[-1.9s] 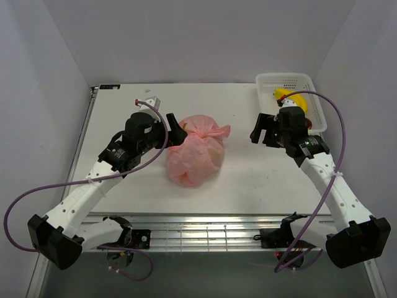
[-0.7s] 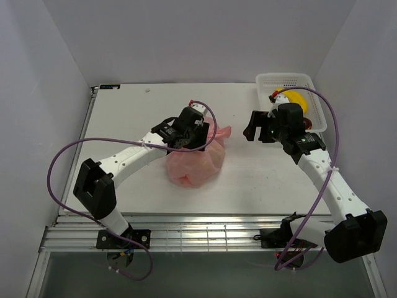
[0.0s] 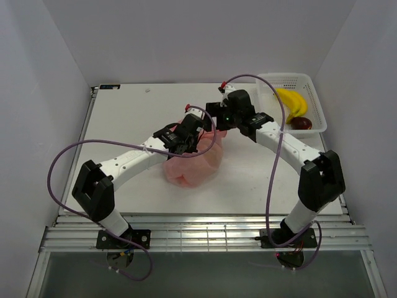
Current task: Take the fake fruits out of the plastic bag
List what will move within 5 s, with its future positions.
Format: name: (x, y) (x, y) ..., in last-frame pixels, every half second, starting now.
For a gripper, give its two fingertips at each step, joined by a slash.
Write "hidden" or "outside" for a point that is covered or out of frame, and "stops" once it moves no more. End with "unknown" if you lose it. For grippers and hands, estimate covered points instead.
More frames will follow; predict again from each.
pink plastic bag: (194, 153) (194, 155) (195, 152) (202, 136) (204, 134) (203, 136) (203, 139) stops
robot's left gripper: (191, 145)/(191, 145) (193, 147)/(193, 147) (193, 147)/(193, 147) (169, 140)/(169, 140) (162, 131)/(166, 130) (169, 113)/(190, 117) (175, 105)/(195, 110) (184, 103)/(184, 103) stops
robot's right gripper: (201, 125)/(218, 123) (189, 128)/(205, 128) (194, 130)/(194, 130) (246, 112)/(246, 112) (242, 117)/(242, 117) (238, 122)/(238, 122) (238, 123)/(238, 123) (233, 134)/(248, 126) (216, 181)/(222, 159) (220, 168)/(223, 148) (219, 147)/(219, 147)

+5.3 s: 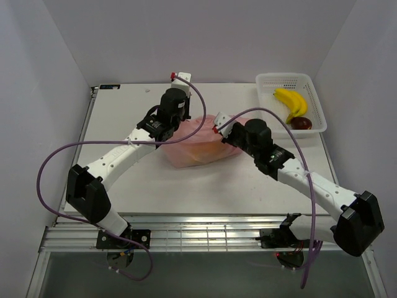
pink plastic bag: (205, 140) (198, 91) (196, 100) (199, 126) (199, 132) (198, 132) (196, 132) (195, 133) (196, 132) (200, 131) (201, 132)
red fake apple: hidden (227, 111) hidden hidden hidden hidden hidden hidden hidden (211, 135) (213, 137)
yellow-green fake mango: hidden (202, 115) hidden hidden hidden hidden hidden hidden hidden (200, 142) (201, 143)
robot's left gripper: (183, 103)/(183, 103) (164, 30)/(164, 30) (169, 111)/(169, 111) (173, 142)/(188, 147) (168, 99)/(187, 109) (190, 134)/(205, 148) (184, 139)/(198, 154) (173, 139)/(186, 152) (175, 135)/(175, 135) (186, 128)/(186, 128) (191, 136)/(191, 136)
robot's right gripper: (224, 126)/(224, 126) (232, 37)/(232, 37) (228, 118)/(228, 118) (233, 142)/(233, 142) (237, 144)/(238, 143) (235, 143)/(236, 142) (235, 144)/(236, 143) (235, 143)/(236, 142) (236, 143)/(237, 143) (246, 142)/(249, 140) (234, 150)/(248, 136)

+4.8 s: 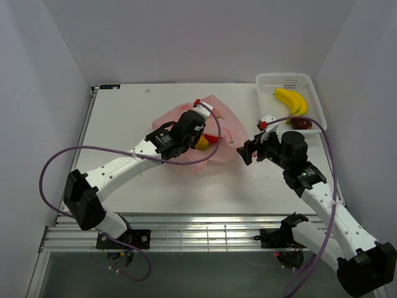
pink plastic bag: (200, 132) (201, 133) (202, 133) (207, 132) (210, 131) (211, 134) stops
red fake apple: (212, 137) (213, 138) (214, 138) (214, 137) (215, 136) (217, 136) (216, 135) hidden hidden (219, 134) (227, 133)
yellow-green fake mango: (200, 143) (201, 143) (202, 143) (203, 143) (205, 142) (209, 146) stops
robot's left gripper: (190, 134)/(190, 134) (193, 138)/(193, 138) (195, 139)/(195, 139) (201, 142)/(201, 142) (202, 131)/(202, 131) (203, 139)/(203, 139) (206, 144)/(206, 144) (209, 147)/(209, 147) (209, 147)/(209, 147) (207, 145)/(207, 145) (205, 144)/(205, 144)
robot's right gripper: (237, 148)/(253, 137) (217, 157)/(227, 144) (206, 144)/(222, 142) (206, 139)/(223, 140) (208, 144)/(225, 142) (207, 138)/(225, 137) (208, 133)/(225, 134) (202, 130)/(219, 130) (203, 130)/(215, 130) (213, 132)/(226, 131) (222, 147)/(235, 143)

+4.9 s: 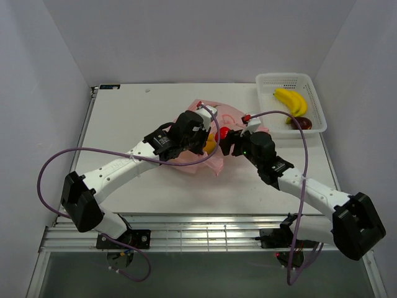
pink plastic bag: (210, 135) (210, 135) (210, 139) (211, 144) (213, 150) (212, 149) (210, 147) (207, 146) (195, 149) (190, 152) (192, 152)
red fake apple: (223, 135) (239, 130) (266, 110) (277, 111) (281, 121) stops
yellow-green fake mango: (207, 147) (207, 147) (206, 149) (204, 152) (203, 156) (203, 155) (203, 153) hidden hidden hidden hidden
robot's left gripper: (205, 144)/(205, 144) (204, 143)/(204, 143) (201, 150)/(201, 150) (194, 162)/(194, 162) (196, 162)/(196, 162) (199, 163)/(199, 163) (205, 157)/(205, 157) (206, 159)/(206, 159) (206, 159)/(206, 159) stops
robot's right gripper: (219, 140)/(233, 137) (235, 140)/(250, 135) (261, 105)/(276, 104) (277, 111)/(292, 114) (272, 106)/(290, 107) (216, 174)/(224, 161) (205, 164)/(219, 156) (198, 157)/(210, 145) (192, 158)/(203, 145) (190, 157)/(197, 150) (194, 159)/(194, 159)

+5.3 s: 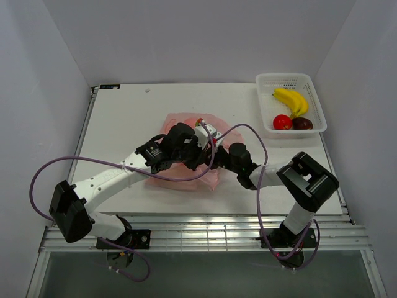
pink plastic bag: (193, 152) (192, 153) (183, 160) (182, 163) (192, 162) (199, 160) (202, 159) (205, 160) (206, 158) (207, 156) (199, 154)
yellow-green fake mango: hidden hidden hidden (207, 157) (219, 161) (225, 161) (224, 155) (229, 148) hidden (280, 98) (277, 101)
robot's left gripper: (204, 161)/(204, 161) (205, 166)/(205, 166) (205, 166)/(205, 166) (202, 163)/(202, 163) (204, 153)/(204, 153) (226, 139)/(228, 143) (178, 140)/(198, 149) (199, 174)/(213, 182) (220, 196)/(236, 207) (230, 201)/(252, 211) (220, 205)/(220, 205)
robot's right gripper: (198, 156)/(198, 156) (186, 157)/(196, 143) (166, 167)/(175, 154) (180, 167)/(190, 158) (217, 170)/(230, 164) (217, 174)/(230, 169) (216, 165)/(229, 161) (221, 154)/(235, 151) (264, 123)/(282, 125) (275, 98)/(291, 101) (269, 110)/(288, 113)

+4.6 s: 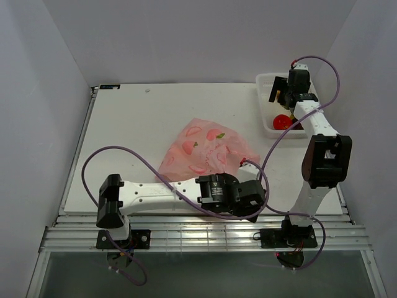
pink plastic bag: (207, 156) (198, 154) (189, 152) (187, 151) (184, 150) (181, 148) (177, 146) (179, 147) (179, 143) stops
yellow-green fake mango: (280, 98) (277, 102) (273, 106) (273, 106) (273, 106) (273, 106) (273, 106) (273, 106) (273, 106) (273, 105) (274, 102)
fake orange: hidden hidden hidden hidden hidden hidden hidden (195, 154) (230, 135) (269, 114) (271, 112)
robot's left gripper: (231, 204)/(253, 214) (210, 203)/(210, 203) (172, 187)/(172, 187) (177, 187)/(177, 187) (185, 184)/(185, 184) (190, 177)/(190, 177) (191, 178)/(191, 178) (182, 181)/(182, 181) (178, 175)/(178, 175) (183, 173)/(183, 173) (183, 174)/(183, 174)
robot's right gripper: (274, 98)/(293, 101) (266, 113)/(284, 115) (196, 170)/(203, 151) (184, 173)/(200, 163) (164, 159)/(180, 152) (158, 149)/(175, 147) (155, 146)/(171, 146) (172, 151)/(187, 148) (208, 137)/(224, 132) (273, 102)/(291, 105) (269, 97)/(288, 99)

